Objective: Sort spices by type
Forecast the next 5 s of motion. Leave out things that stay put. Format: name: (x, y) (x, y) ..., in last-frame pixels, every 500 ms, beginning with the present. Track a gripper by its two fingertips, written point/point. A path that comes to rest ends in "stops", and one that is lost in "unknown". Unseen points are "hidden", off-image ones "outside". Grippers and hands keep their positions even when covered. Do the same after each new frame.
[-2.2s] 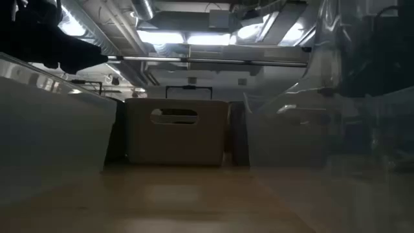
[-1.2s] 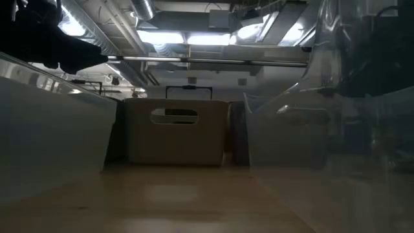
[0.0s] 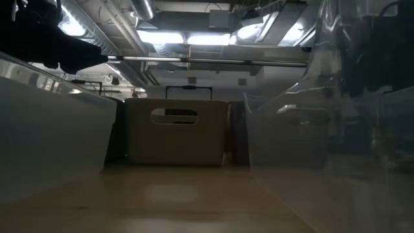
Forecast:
dark spice jar with pale lid: hidden hidden hidden hidden hidden hidden hidden hidden hidden (274, 79) (265, 88)
robot's right gripper: (317, 81)/(314, 84) (312, 60)/(311, 71) (306, 42)/(307, 53) (290, 51)/(296, 55) (277, 80)/(281, 84) (273, 106)/(278, 109) (273, 119)/(277, 120) (270, 126)/(273, 126) (270, 120)/(272, 120) (270, 81)/(271, 87) (263, 55)/(260, 66)

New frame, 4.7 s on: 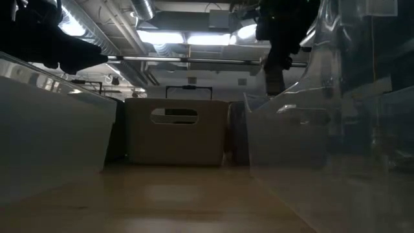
dark spice jar with pale lid: (274, 79) (259, 93) (245, 108) (233, 119) (233, 119) (234, 122) stops
robot's left gripper: (108, 60)/(102, 53) (108, 60)/(102, 53) (108, 60)/(102, 53) (108, 60)/(102, 53) (108, 60)/(102, 53) (108, 60)/(102, 53) (108, 60)/(102, 53) (108, 60)/(102, 53) (108, 44)/(106, 34) (110, 47)/(116, 40) (113, 85)/(122, 84)
robot's right gripper: (266, 66)/(265, 75) (256, 62)/(253, 71) (238, 108)/(238, 110) (227, 112)/(228, 112) (227, 113)/(228, 112) (227, 113)/(228, 112) (234, 108)/(234, 108) (224, 81)/(226, 84) (237, 65)/(237, 68) (251, 60)/(251, 63) (271, 69)/(272, 73)

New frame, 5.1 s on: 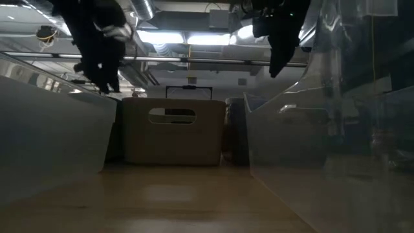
robot's left gripper: (109, 93)/(118, 92) (95, 115)/(105, 117) (92, 132)/(101, 133) (93, 135)/(100, 136) (96, 135)/(98, 136) (96, 134)/(101, 136) (109, 133)/(115, 135) (110, 132)/(117, 134) (111, 133)/(116, 134) (117, 122)/(123, 123) (154, 98)/(157, 92)
robot's right gripper: (271, 71)/(273, 75) (271, 77)/(271, 82) (272, 78)/(270, 82) (272, 78)/(270, 82) (272, 78)/(270, 82) (272, 78)/(270, 82) (273, 78)/(270, 82) (274, 78)/(271, 83) (287, 64)/(284, 68) (295, 49)/(293, 53) (317, 67)/(316, 67)

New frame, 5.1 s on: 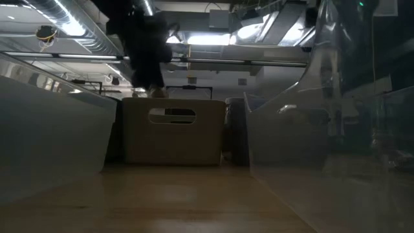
small reddish spice jar: (158, 96) (172, 84) (169, 127) hidden hidden hidden hidden hidden hidden hidden hidden
robot's left gripper: (160, 95)/(162, 88) (175, 83)/(173, 75) (174, 127)/(171, 125) (173, 135)/(170, 136) (171, 135)/(166, 135) (183, 112)/(176, 110) (179, 53)/(177, 44) (148, 45)/(146, 34) (133, 54)/(131, 42) stops
robot's right gripper: (324, 73)/(324, 73) (342, 86)/(347, 88) (342, 96)/(346, 97) (341, 96)/(346, 96) (346, 96)/(349, 98) (351, 99)/(356, 99) (364, 106)/(370, 104) (374, 130)/(379, 127) (381, 146)/(385, 141) (380, 152)/(384, 146) (377, 150)/(379, 146)

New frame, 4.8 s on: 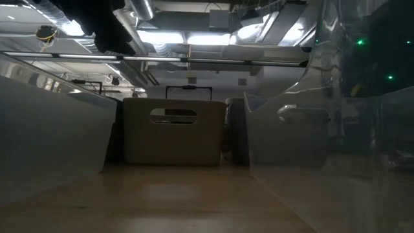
spice grinder with clear end: hidden hidden (274, 41) (233, 57) (199, 75) (198, 98) (197, 122) hidden hidden hidden hidden
robot's left gripper: (135, 54)/(132, 42) (135, 54)/(132, 42) (135, 54)/(132, 42) (137, 51)/(135, 39) (138, 49)/(136, 37) (138, 49)/(136, 38) (138, 50)/(135, 38) (138, 50)/(135, 38) (139, 52)/(137, 42) (138, 81)/(142, 78) (134, 118)/(138, 118)
robot's right gripper: (381, 151)/(384, 147) (345, 121)/(348, 122) (271, 37)/(272, 50) (221, 43)/(220, 57) (196, 70)/(195, 79) (192, 111)/(192, 115) (192, 125)/(193, 126) (193, 128)/(193, 129) (193, 112)/(194, 115) (196, 80)/(196, 86) (199, 65)/(199, 73)

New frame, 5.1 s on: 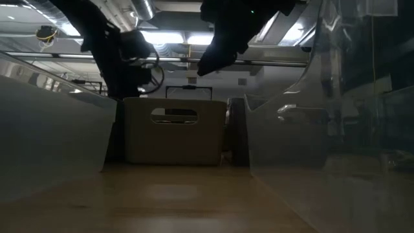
large spice bottle with white label: hidden hidden hidden hidden (161, 121) (170, 104) (180, 80) (187, 64) (197, 53) (200, 55) (194, 62)
robot's left gripper: (136, 122)/(140, 122) (137, 138)/(140, 139) (139, 145)/(142, 146) (136, 141)/(138, 142) (144, 117)/(146, 117) (149, 100)/(150, 98) (159, 81)/(159, 75) (165, 64)/(163, 53) (175, 55)/(173, 43) (178, 54)/(176, 41) (178, 54)/(177, 40)
robot's right gripper: (199, 64)/(199, 72) (203, 68)/(203, 75) (204, 68)/(203, 76) (206, 70)/(205, 77) (207, 76)/(208, 80) (201, 73)/(204, 73) (209, 75)/(212, 73) (222, 52)/(224, 54) (215, 35)/(216, 41) (215, 40)/(217, 44) (210, 52)/(212, 55)

